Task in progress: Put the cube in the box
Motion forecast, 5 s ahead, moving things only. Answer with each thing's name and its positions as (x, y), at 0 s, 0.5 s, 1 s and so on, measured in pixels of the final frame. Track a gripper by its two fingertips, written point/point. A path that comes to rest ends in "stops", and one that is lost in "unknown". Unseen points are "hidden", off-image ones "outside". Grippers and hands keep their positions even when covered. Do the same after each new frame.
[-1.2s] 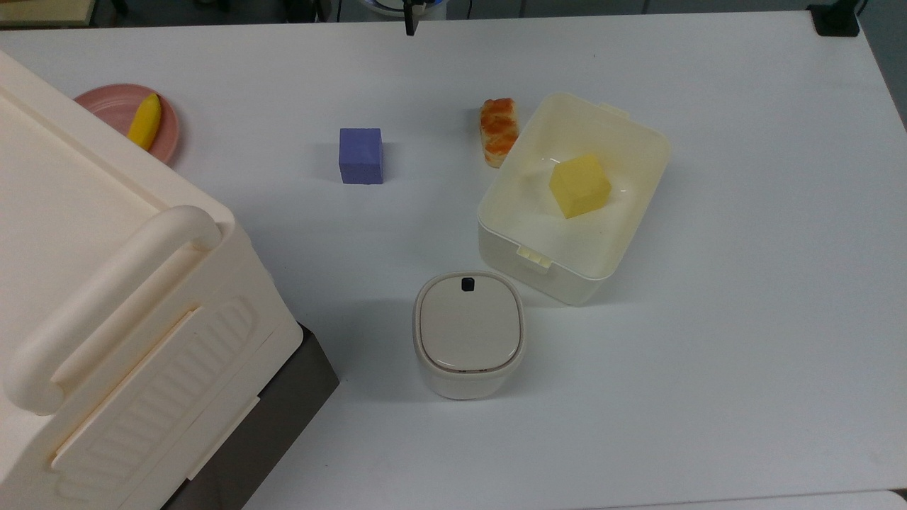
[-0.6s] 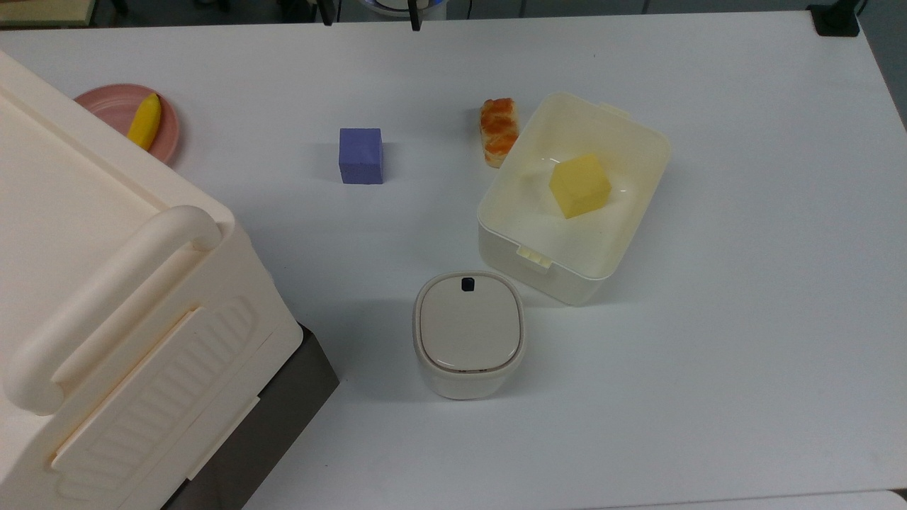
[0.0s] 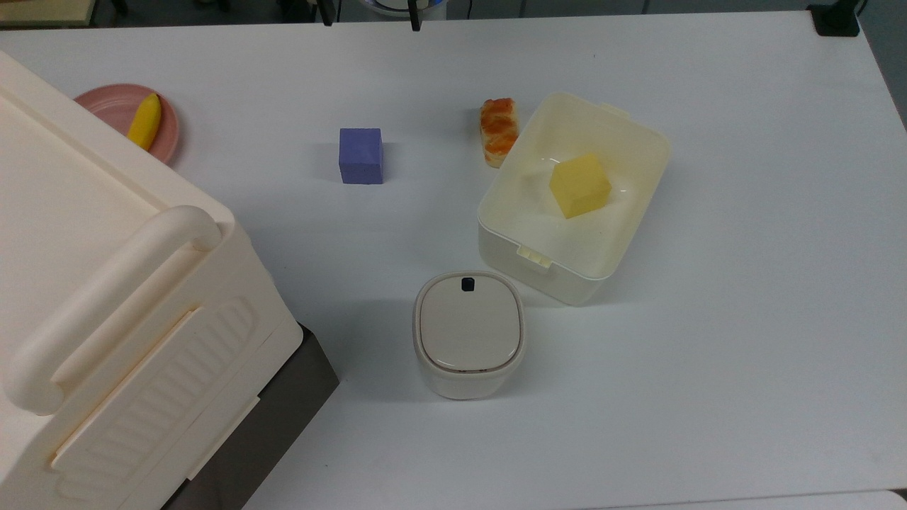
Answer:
purple cube: (360, 156) (360, 156) (360, 156) (360, 156) (359, 156) (356, 158) (369, 162) (450, 150) (519, 193) (535, 227) (537, 210)
gripper: (332, 18)/(412, 22) (338, 44)/(412, 49) (326, 83)/(392, 88) (325, 105)/(386, 110) (323, 141)/(381, 146) (333, 156)/(374, 159) (336, 165)/(373, 168) (431, 147)/(472, 148) (527, 132)/(578, 125) (537, 128)/(606, 116) (442, 81)/(518, 81)

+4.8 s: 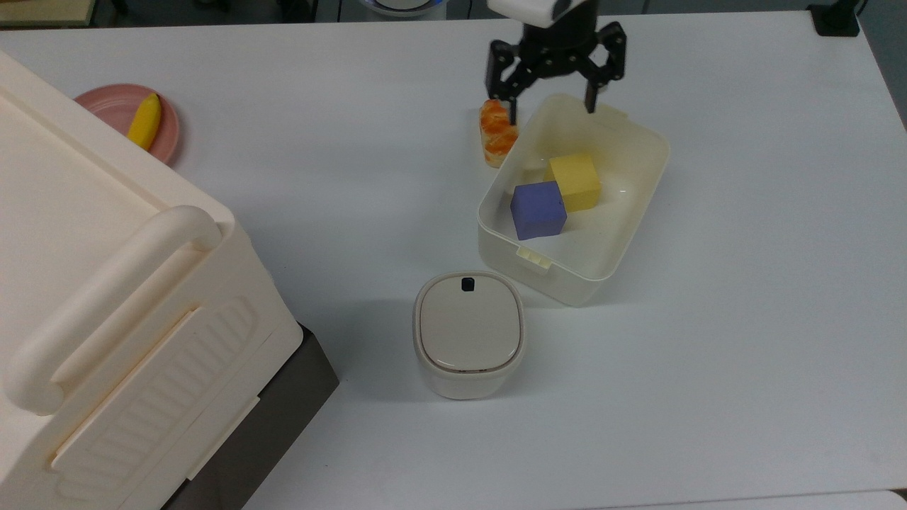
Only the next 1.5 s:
gripper: (514, 119)/(586, 110) (355, 26)/(436, 36) outside/(382, 13) outside/(370, 14)

